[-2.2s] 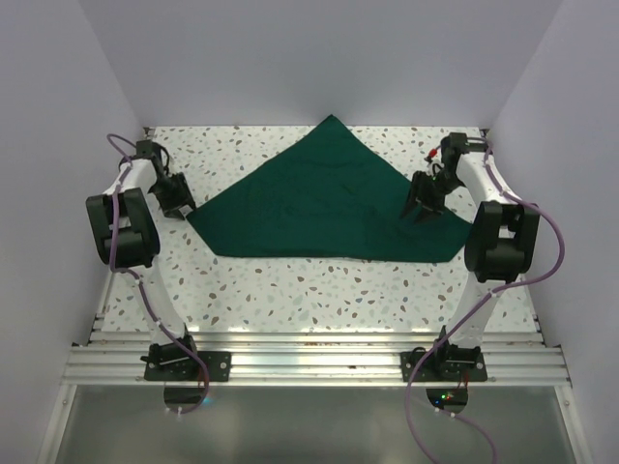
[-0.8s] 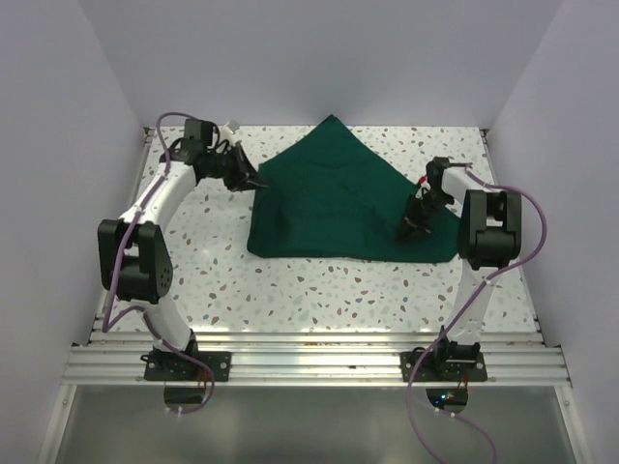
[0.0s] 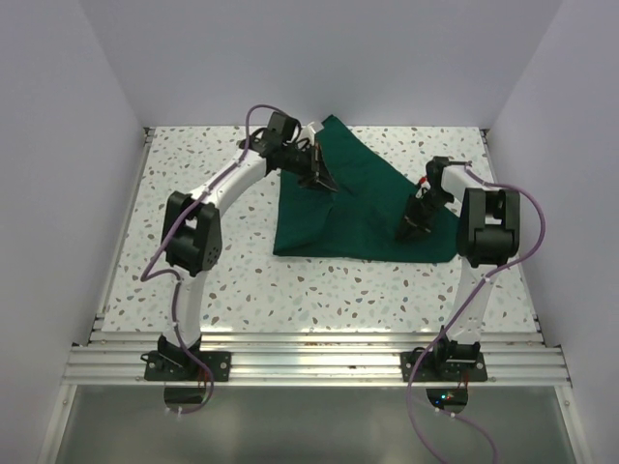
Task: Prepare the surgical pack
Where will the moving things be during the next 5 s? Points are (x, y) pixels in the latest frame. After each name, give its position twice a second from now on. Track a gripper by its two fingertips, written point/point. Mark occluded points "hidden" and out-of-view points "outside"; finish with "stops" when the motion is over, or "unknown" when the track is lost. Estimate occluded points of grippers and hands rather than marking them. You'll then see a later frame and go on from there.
dark green surgical drape: (348, 203) (348, 203) (348, 203) (348, 203) (348, 203) (348, 203) (348, 203) (339, 199) (329, 196) (323, 195) (321, 194)
robot's left gripper: (337, 189)/(337, 189) (345, 196)/(345, 196) (344, 200)/(350, 196) (301, 207)/(306, 206) (284, 214)/(288, 213) (273, 224)/(277, 223) (272, 219)/(277, 217) (262, 219)/(266, 217) (262, 223)/(266, 221) (264, 227)/(268, 225) (264, 229)/(268, 227)
robot's right gripper: (396, 239)/(400, 242) (395, 239)/(400, 242) (395, 239)/(400, 242) (392, 226)/(403, 231) (449, 214)/(468, 228) (461, 223)/(478, 236) (457, 224)/(457, 225) (397, 173)/(397, 173) (316, 169)/(317, 169) (285, 187)/(286, 187) (282, 189)/(283, 189)

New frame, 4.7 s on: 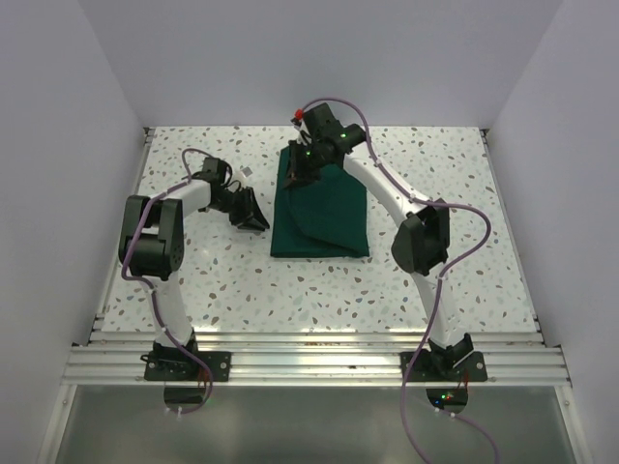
dark green surgical drape: (321, 194) (321, 194) (321, 194) (321, 194) (321, 194) (321, 194) (321, 194) (321, 194) (321, 196) (319, 206) (319, 207)
robot's left gripper: (265, 228)/(269, 226) (261, 229)/(265, 227) (248, 224)/(253, 221) (257, 202)/(260, 200) (294, 214)/(295, 212) (292, 224)/(293, 223) (292, 201)/(295, 199) (295, 186)/(297, 184) (289, 193)/(290, 192) (286, 204)/(287, 203) (282, 191)/(283, 190)
robot's right gripper: (283, 188)/(284, 188) (280, 197)/(281, 197) (272, 213)/(276, 213) (301, 199)/(313, 201) (320, 238)/(320, 238) (341, 251)/(341, 251) (342, 201)/(342, 201) (333, 191)/(333, 191) (336, 198)/(336, 198) (336, 212)/(336, 212) (336, 187)/(336, 187)

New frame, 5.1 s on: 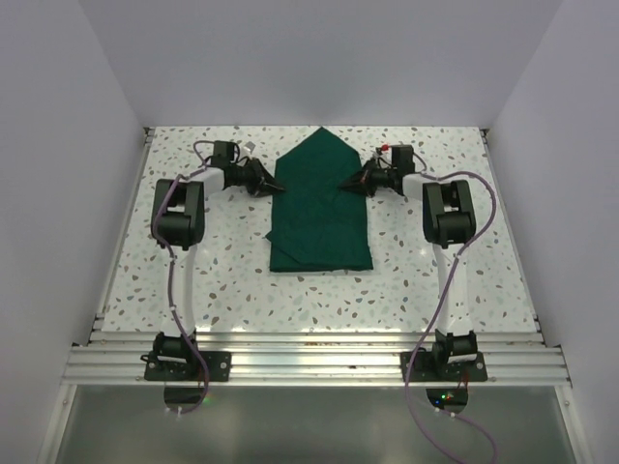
dark green surgical drape: (319, 207) (319, 207) (319, 207) (319, 207) (319, 207) (318, 207) (318, 205) (318, 214) (318, 228) (319, 238) (319, 244)
robot's left gripper: (283, 190)/(284, 189) (283, 176)/(284, 174) (280, 164)/(283, 159) (268, 156)/(272, 149) (278, 161)/(283, 155) (281, 159)/(281, 159) (279, 152)/(279, 152) (274, 171)/(274, 171) (271, 204)/(271, 204) (273, 231)/(273, 231) (269, 231)/(269, 231)
robot's right gripper: (340, 188)/(340, 188) (347, 169)/(347, 169) (355, 155)/(357, 160) (370, 154)/(374, 161) (348, 158)/(353, 164) (351, 162)/(351, 162) (352, 160)/(352, 160) (354, 166)/(355, 166) (362, 196)/(362, 196) (365, 225)/(365, 225) (367, 227)/(367, 228)

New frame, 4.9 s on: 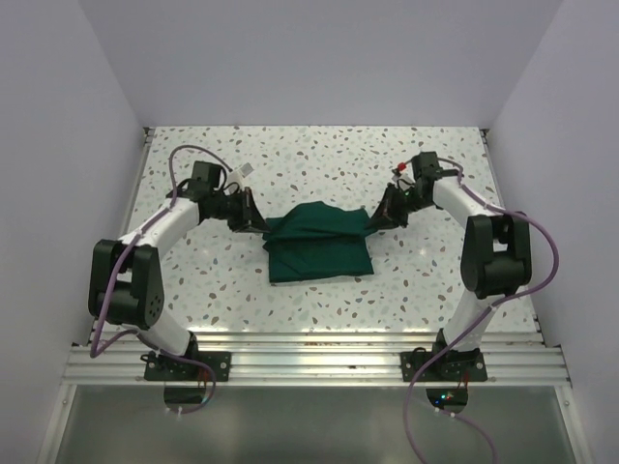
dark green surgical drape: (319, 244) (319, 250) (319, 250) (319, 250) (319, 250) (319, 251) (319, 252) (320, 255) stops
robot's left gripper: (270, 230)/(270, 230) (263, 252)/(268, 249) (255, 241)/(264, 239) (250, 238)/(259, 236) (251, 239)/(260, 236) (250, 238)/(258, 235) (250, 236)/(258, 232) (253, 247)/(262, 243) (260, 258)/(268, 253) (268, 263)/(272, 261) (270, 262)/(270, 262)
robot's right gripper: (367, 228)/(367, 228) (363, 235)/(375, 243) (326, 173)/(349, 179) (312, 201)/(330, 206) (306, 216)/(320, 220) (309, 209)/(310, 209) (309, 249)/(311, 250) (329, 245)/(351, 250) (362, 238)/(385, 245) (364, 252)/(382, 258) (370, 259)/(380, 261)

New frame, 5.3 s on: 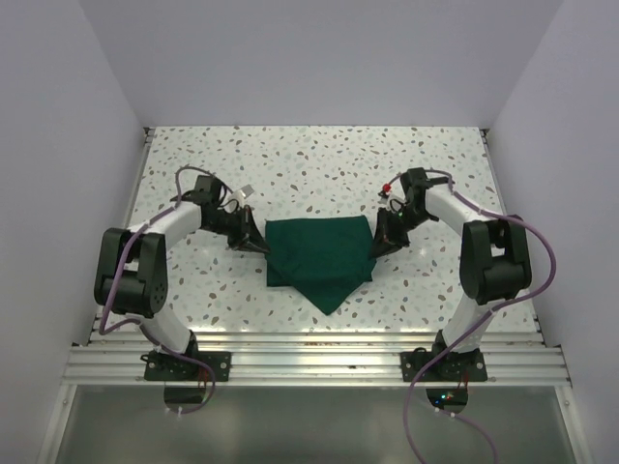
dark green surgical drape: (320, 258) (318, 263) (317, 266) (316, 267) (314, 266) (305, 256) (297, 247) stops
robot's left gripper: (270, 250)/(270, 250) (264, 262)/(264, 262) (259, 273)/(264, 271) (248, 253)/(253, 251) (243, 245)/(249, 243) (243, 237)/(250, 235) (268, 226)/(278, 227) (285, 238)/(301, 245) (305, 260)/(321, 268) (302, 267)/(319, 277) (296, 267)/(309, 277)
robot's right gripper: (369, 257)/(370, 257) (369, 263)/(370, 263) (365, 268)/(380, 274) (365, 306)/(365, 306) (364, 299)/(364, 299) (357, 267)/(357, 267) (345, 207)/(345, 207) (351, 222)/(382, 221) (362, 246)/(393, 246) (364, 252)/(395, 251) (364, 255)/(395, 255)

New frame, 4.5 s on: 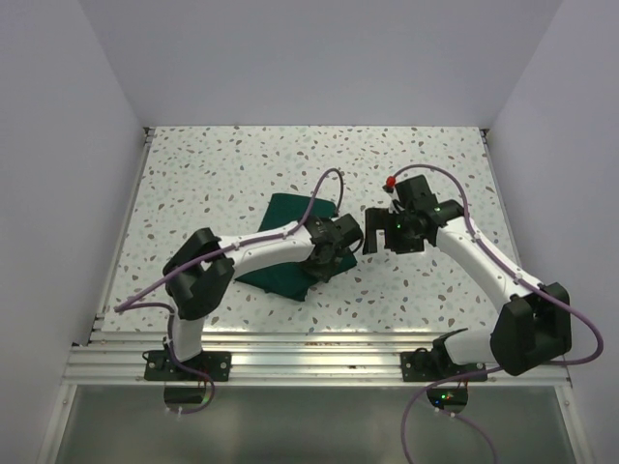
robot's left gripper: (303, 267)/(320, 277) (296, 267)/(310, 277) (301, 272)/(302, 272) (311, 267)/(311, 268) (313, 265)/(314, 266) (313, 266)/(319, 269) (315, 269)/(323, 273) (313, 271)/(328, 279) (313, 272)/(327, 282) (313, 276)/(323, 283) (315, 277)/(318, 280)
robot's right gripper: (364, 252)/(395, 251) (364, 255)/(395, 255) (357, 255)/(381, 259) (340, 253)/(343, 255) (337, 256)/(340, 257) (340, 260)/(343, 262) (343, 263)/(345, 264) (346, 270)/(348, 271) (347, 272)/(350, 273) stops

